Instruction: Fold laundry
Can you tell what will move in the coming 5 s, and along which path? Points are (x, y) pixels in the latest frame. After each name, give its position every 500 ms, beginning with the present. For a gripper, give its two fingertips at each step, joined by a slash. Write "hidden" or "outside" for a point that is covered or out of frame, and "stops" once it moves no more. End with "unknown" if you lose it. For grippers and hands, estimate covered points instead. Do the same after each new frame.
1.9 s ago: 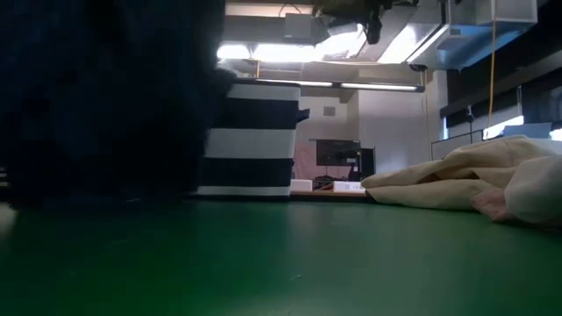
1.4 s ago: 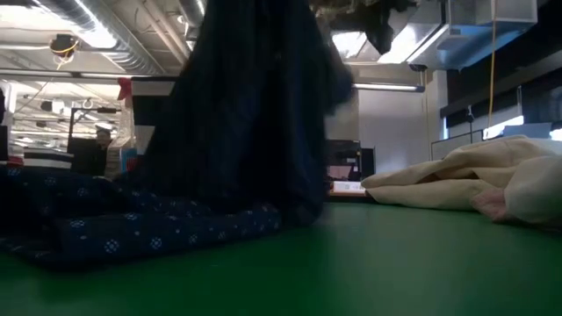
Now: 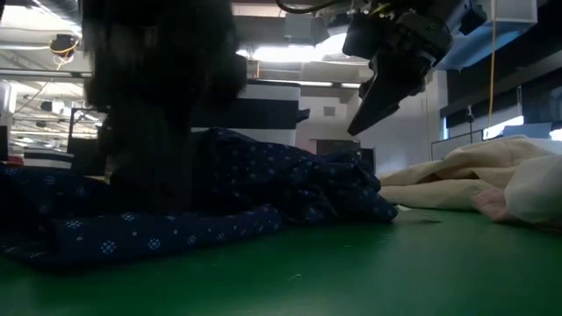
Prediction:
navy patterned shirt: (193, 200) (183, 176) (173, 152) (162, 127) (158, 127) (160, 126) (190, 130) (228, 137) (251, 140) (251, 140) (227, 134)
left gripper: (148, 225)/(177, 223) outside outside outside outside outside outside outside outside outside (290, 46)/(297, 37)
right gripper: (348, 132)/(354, 136) (348, 147)/(357, 151) (349, 163)/(360, 165) (350, 179)/(363, 180) (330, 205)/(351, 213) (340, 184)/(353, 188) outside outside outside outside outside

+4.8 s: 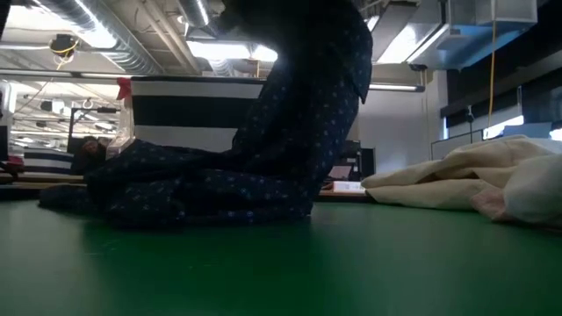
navy patterned shirt: (250, 140) (193, 125) (136, 110) (120, 110) (108, 111) (105, 112) (121, 110) (158, 104) (196, 98) (189, 116) (238, 106)
right gripper: outside outside outside outside (245, 111)/(252, 122) (221, 138)/(225, 147) (222, 149)/(226, 154) outside outside outside outside

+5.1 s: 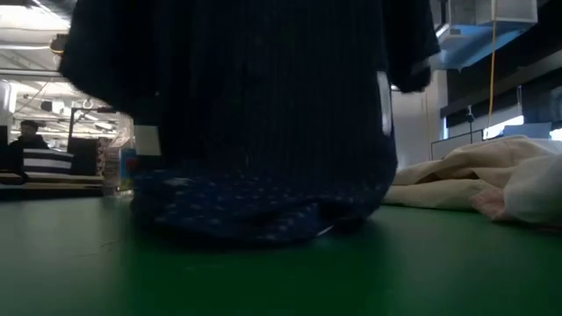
navy patterned shirt: (255, 101) (263, 106) (273, 129) (281, 158) (281, 167) (263, 192) (237, 210) (237, 210) (237, 209) (243, 199) (260, 179)

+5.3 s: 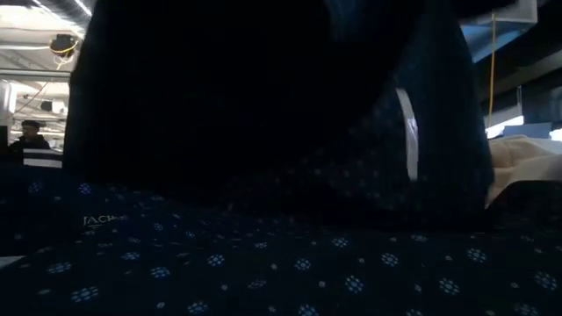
navy patterned shirt: (277, 176) (294, 211) (299, 215) (299, 215) (297, 215) (289, 204) (276, 175) (269, 131) (263, 79) (248, 79) (290, 105)
left gripper: outside (191, 83)/(201, 78) (116, 44)/(126, 46) (94, 166)/(115, 157) (103, 181)/(120, 175) (115, 96)/(126, 93) outside outside outside outside outside

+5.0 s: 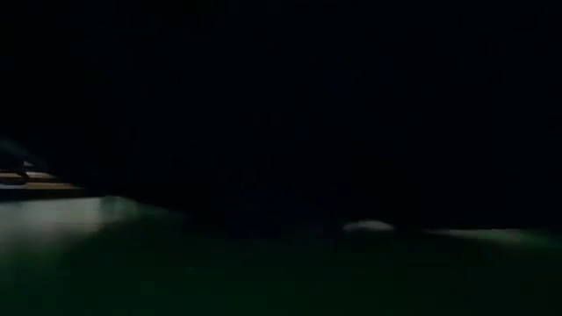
navy patterned shirt: (290, 105) hidden (259, 189) (270, 219) (277, 233) (275, 233) (269, 236) (243, 219) (237, 215) stops
left gripper: outside outside outside (110, 50)/(118, 45) (82, 73)/(100, 68) (35, 86)/(71, 94) outside outside outside outside (92, 197)/(114, 195)
right gripper: outside outside outside (390, 82)/(397, 88) (371, 90)/(379, 104) (387, 80)/(392, 104) (493, 218)/(512, 228) (446, 72)/(479, 101) (395, 75)/(427, 102) (354, 133)/(380, 150) (312, 192)/(332, 198)

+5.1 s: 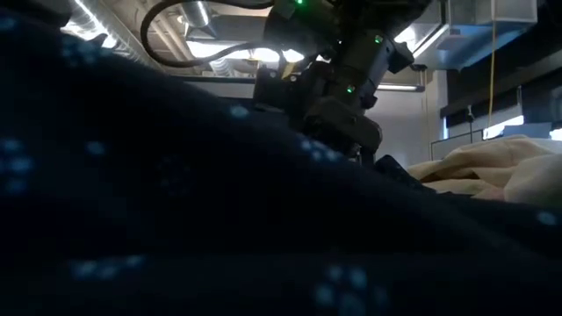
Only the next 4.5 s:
left gripper: (92, 197)/(114, 195) (116, 162)/(135, 157) (159, 156)/(173, 152) (167, 183)/(181, 179) (135, 189)/(154, 186) (103, 196)/(126, 193) (89, 201)/(113, 198) (81, 202)/(103, 199) (75, 215)/(89, 212) (75, 218)/(83, 216)
right gripper: (304, 204)/(322, 207) (293, 145)/(303, 148) (292, 136)/(300, 139) (305, 162)/(316, 164) (320, 178)/(335, 181) (335, 193)/(354, 198) (339, 201)/(359, 207) (340, 206)/(359, 211) (343, 212)/(356, 216) (344, 214)/(352, 217)

